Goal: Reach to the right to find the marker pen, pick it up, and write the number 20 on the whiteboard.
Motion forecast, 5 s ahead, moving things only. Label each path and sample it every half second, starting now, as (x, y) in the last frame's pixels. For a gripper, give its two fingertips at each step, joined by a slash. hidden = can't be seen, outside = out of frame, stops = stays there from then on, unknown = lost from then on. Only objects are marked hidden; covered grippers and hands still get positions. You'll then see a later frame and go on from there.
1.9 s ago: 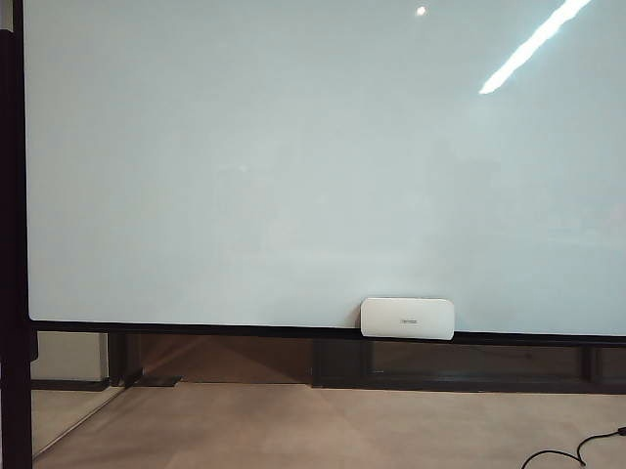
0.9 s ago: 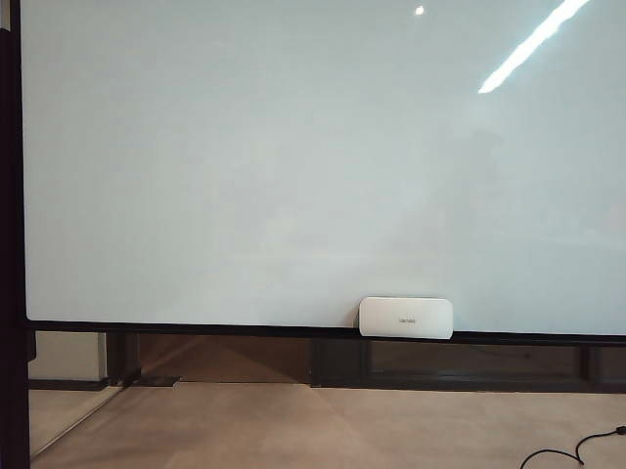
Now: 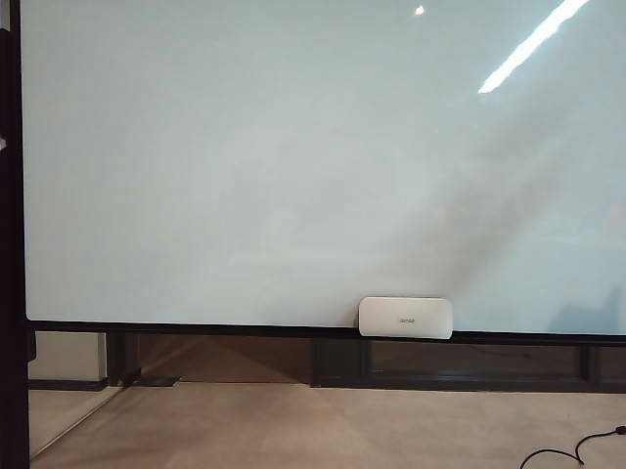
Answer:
robot's left gripper: (62, 217)/(64, 217) (67, 224)/(69, 223) (67, 244)/(69, 244) (58, 257)/(61, 256) (58, 260)/(60, 260) (54, 294)/(57, 293) (48, 296)/(50, 296) stops

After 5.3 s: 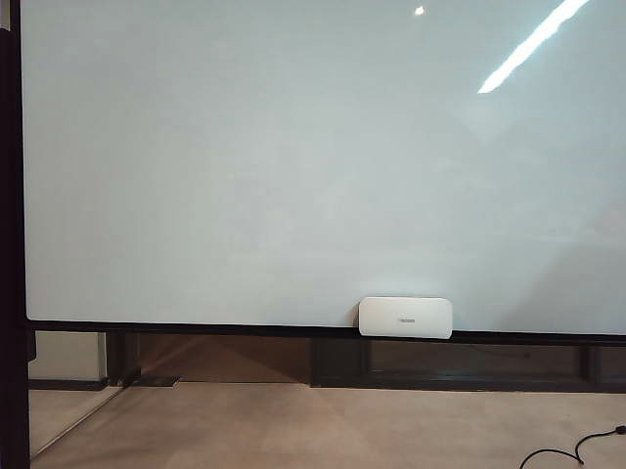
robot's left gripper: (47, 300)/(50, 300) (59, 307)/(61, 307) (101, 236)/(102, 234) outside outside outside outside outside stops

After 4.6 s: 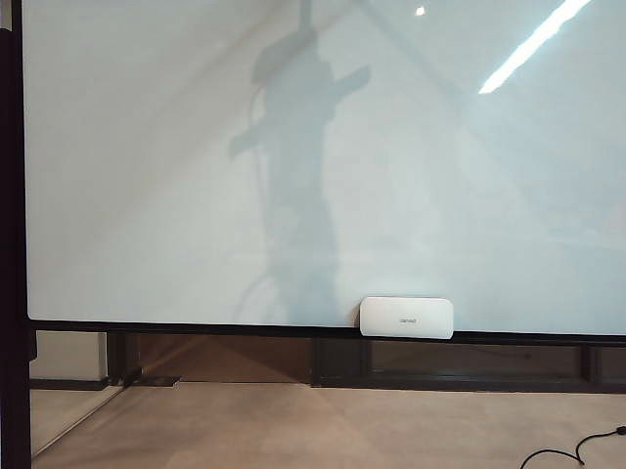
marker pen: hidden hidden hidden hidden (345, 7) (333, 15) (328, 33) (338, 49) (362, 41) hidden hidden
robot's right gripper: outside outside outside outside (366, 31)/(373, 29) (347, 40)/(354, 40) (342, 49)/(349, 49) (350, 74)/(357, 73) (382, 73)/(389, 71) outside outside

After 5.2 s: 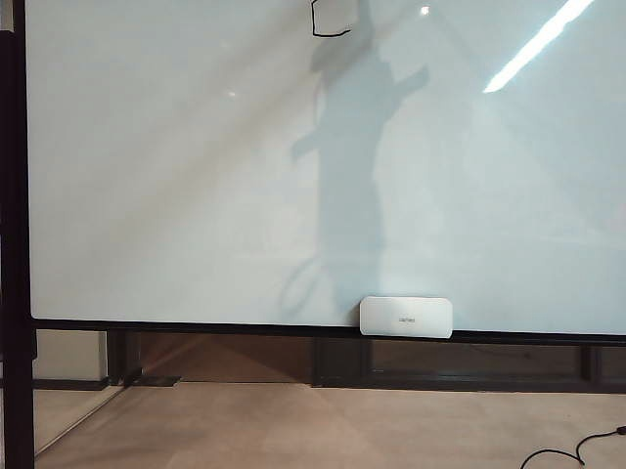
marker pen: hidden hidden hidden (395, 17) (396, 29) (398, 38) (400, 45) (406, 49) (427, 46) hidden hidden
robot's right gripper: outside outside outside (417, 16)/(424, 15) (414, 58)/(421, 57) (416, 64)/(423, 63) (416, 76)/(424, 75) (427, 78)/(434, 76) (452, 79)/(460, 76) outside outside

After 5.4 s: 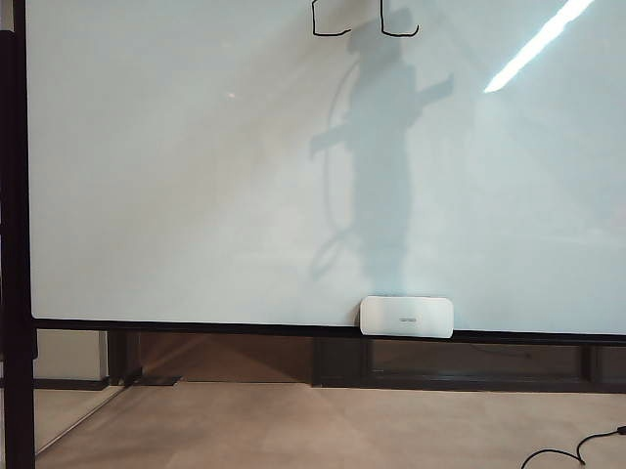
robot's right gripper: outside outside outside outside outside (443, 13)/(450, 13) (438, 57)/(445, 57) (440, 62)/(448, 61) outside outside outside

